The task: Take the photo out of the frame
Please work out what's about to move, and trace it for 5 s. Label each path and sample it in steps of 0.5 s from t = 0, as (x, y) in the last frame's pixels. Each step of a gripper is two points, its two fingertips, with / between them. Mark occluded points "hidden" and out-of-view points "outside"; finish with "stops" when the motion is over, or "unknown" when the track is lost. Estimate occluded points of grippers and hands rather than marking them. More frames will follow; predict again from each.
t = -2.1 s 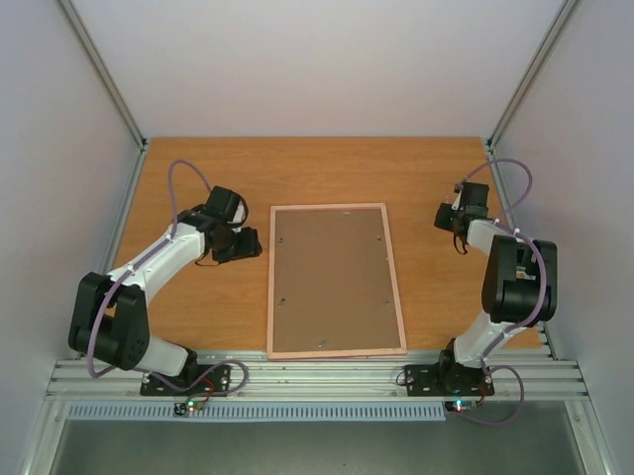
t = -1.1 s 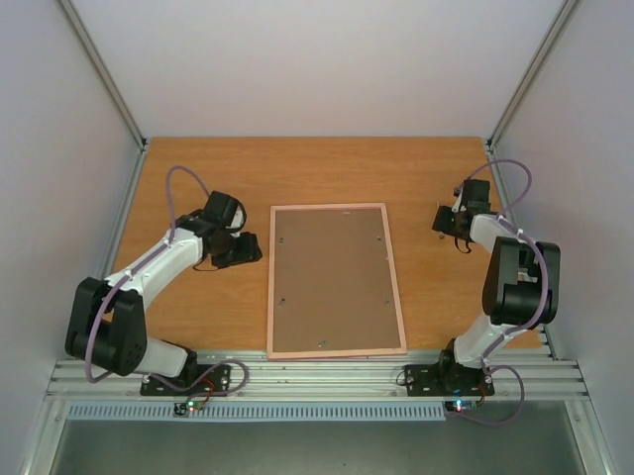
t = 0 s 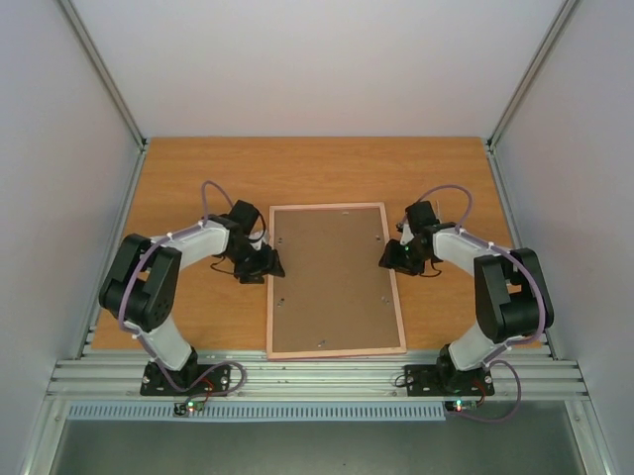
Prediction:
pink picture frame: (332, 273) (331, 249) (328, 229) (327, 225) (327, 225) (327, 225) (327, 225) (324, 226) stops
brown backing board: (332, 273) (331, 249) (328, 229) (327, 225) (327, 225) (327, 225) (327, 225) (324, 226) stops
robot's left gripper: (268, 281)/(286, 276) (275, 256)/(293, 250) (270, 227)/(288, 219) (257, 245)/(277, 238) (260, 281)/(280, 277) (265, 286)/(279, 284) (269, 286)/(277, 285) (267, 283)/(270, 283) (262, 281)/(265, 281) stops
robot's right gripper: (379, 268)/(392, 267) (375, 239)/(388, 238) (369, 215)/(383, 213) (372, 227)/(389, 223) (340, 276)/(356, 263) (342, 286)/(358, 268) (336, 298)/(356, 269) (325, 310)/(337, 275) (330, 309)/(334, 274) (325, 293)/(327, 264) (325, 287)/(325, 267)

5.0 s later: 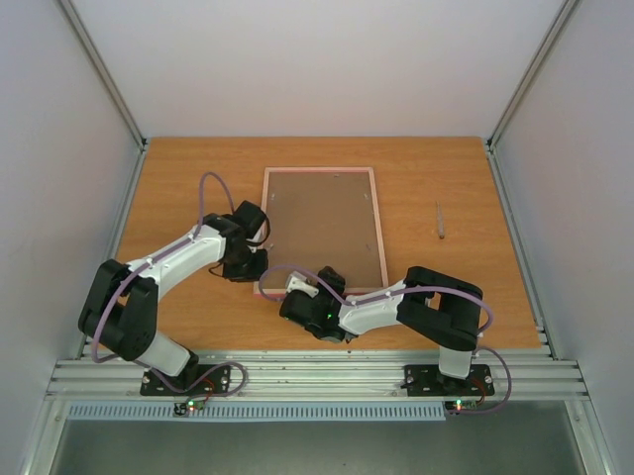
pink picture frame: (321, 226) (322, 224) (318, 215) (310, 202) (302, 192) (294, 182) (293, 181) (306, 196) (317, 212) (320, 224) (321, 228)
brown backing board: (321, 226) (322, 224) (318, 215) (310, 202) (302, 194) (294, 185) (288, 179) hidden hidden hidden hidden
sunset photo: hidden hidden hidden hidden hidden hidden hidden (311, 202) (319, 215) (321, 224) (320, 227)
white mat board: hidden hidden hidden hidden hidden hidden hidden (311, 202) (319, 215) (321, 224) (320, 227)
robot's left gripper: (260, 280)/(263, 279) (259, 276)/(265, 275) (234, 256)/(252, 250) (207, 245)/(229, 237) (203, 252)/(225, 243) (205, 258)/(227, 249) (215, 261)/(236, 251) (231, 267)/(249, 256) (240, 272)/(258, 260) stops
robot's right gripper: (325, 287)/(325, 267) (327, 282)/(326, 268) (321, 268)/(321, 255) (311, 247)/(314, 236) (319, 237)/(327, 228) (305, 237)/(314, 230) (295, 238)/(304, 233) (315, 253)/(321, 253) (330, 270)/(334, 273) (332, 282)/(341, 290) (322, 277)/(340, 295)

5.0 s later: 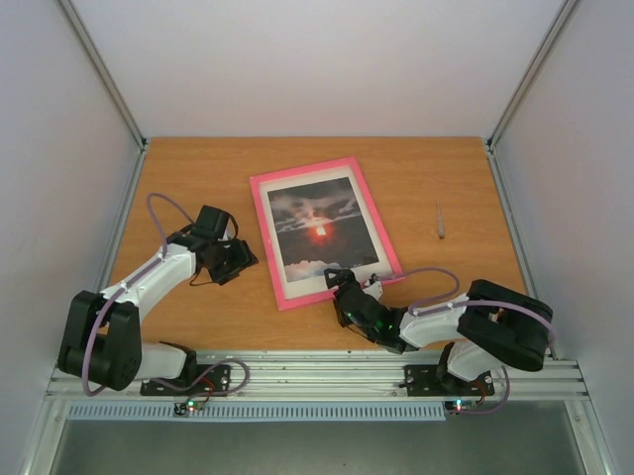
pink picture frame: (321, 228) (321, 228) (321, 228) (321, 228) (321, 228) (322, 227) (328, 225) (330, 223) (304, 211) (260, 209) (224, 212)
robot's left gripper: (241, 272)/(259, 261) (239, 272)/(257, 260) (248, 273)/(270, 262) (255, 261)/(281, 251) (264, 260)/(288, 255) (270, 259)/(285, 256) (277, 253)/(283, 252) (275, 249)/(282, 249) (246, 242)/(252, 241) (203, 235)/(210, 234) (160, 236)/(167, 235)
robot's right gripper: (322, 277)/(341, 296) (337, 295)/(363, 314) (362, 259)/(399, 260) (366, 241)/(395, 229) (369, 235)/(389, 223) (376, 240)/(385, 235) (384, 245)/(390, 242) (386, 246)/(393, 243) (362, 242)/(386, 231) (349, 238)/(375, 226) (338, 264)/(361, 243)

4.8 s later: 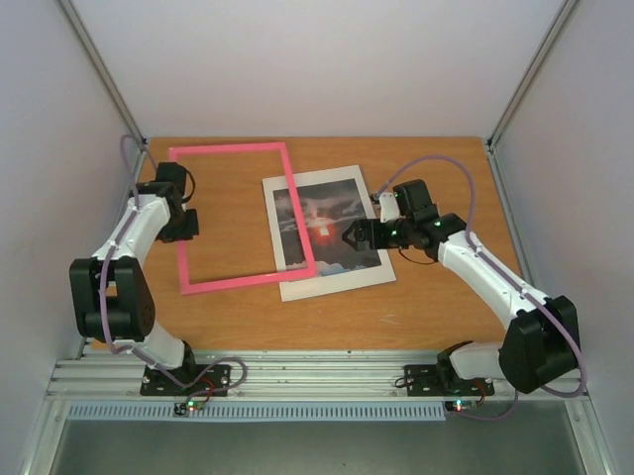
pink picture frame: (238, 213) (208, 211) (194, 215) (200, 223) stops
robot's left gripper: (181, 237)/(188, 236) (140, 234)/(147, 233) (140, 245)/(147, 244) (145, 248)/(151, 247) (133, 245)/(154, 242) (124, 224)/(153, 214) (199, 234)/(227, 228) (262, 241)/(289, 238) (271, 239)/(298, 235) stops
robot's right gripper: (345, 246)/(369, 230) (344, 272)/(368, 249) (347, 274)/(372, 251) (348, 275)/(372, 252) (350, 275)/(374, 253) (352, 268)/(380, 248) (366, 263)/(396, 250) (373, 255)/(405, 246) (370, 249)/(400, 242) (366, 244)/(396, 238) (362, 251)/(390, 245)

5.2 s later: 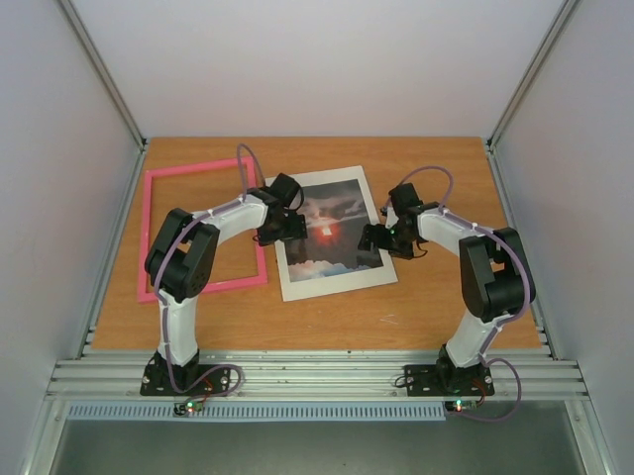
sunset photo: (326, 228) (339, 236) (340, 237) (340, 237) (339, 237) (337, 235) stops
white mat board: (326, 228) (339, 236) (340, 237) (340, 237) (339, 237) (337, 235) stops
robot's left gripper: (279, 241)/(307, 237) (289, 241)/(316, 237) (285, 245)/(314, 245) (296, 259)/(324, 271) (313, 271)/(340, 290) (323, 279)/(348, 301) (326, 278)/(350, 300) (321, 279)/(346, 299) (291, 268)/(322, 278) (293, 277)/(323, 286) (294, 278)/(323, 287)
robot's right gripper: (360, 254)/(387, 249) (366, 272)/(395, 269) (373, 286)/(403, 283) (369, 288)/(399, 287) (368, 283)/(397, 282) (365, 277)/(393, 279) (363, 275)/(391, 278) (365, 292)/(394, 294) (363, 303)/(393, 305) (361, 301)/(391, 303) (360, 295)/(390, 297)

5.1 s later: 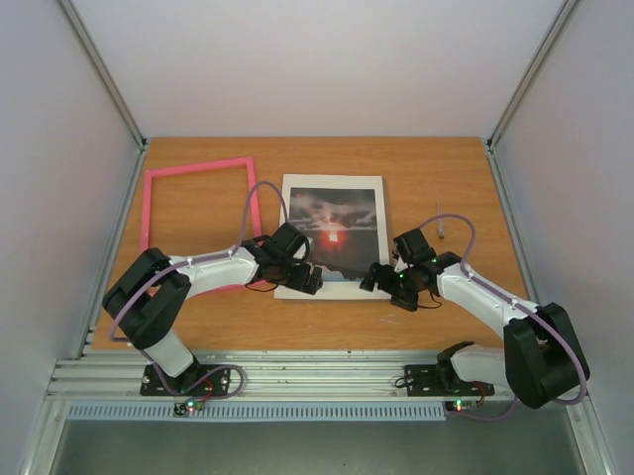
robot's left gripper: (294, 278)/(323, 287) (294, 278)/(324, 287) (295, 278)/(325, 287) (295, 278)/(325, 287) (297, 276)/(326, 286) (307, 279)/(335, 295) (317, 275)/(341, 300) (326, 269)/(348, 297) (329, 270)/(351, 297) (326, 266)/(350, 291) (326, 256)/(353, 278)
robot's right gripper: (360, 294)/(390, 296) (363, 292)/(395, 294) (361, 291)/(391, 293) (359, 285)/(389, 286) (357, 281)/(386, 283) (356, 277)/(386, 279) (354, 271)/(384, 274) (353, 272)/(382, 275) (352, 272)/(381, 276) (352, 267)/(380, 271) (356, 275)/(385, 280)

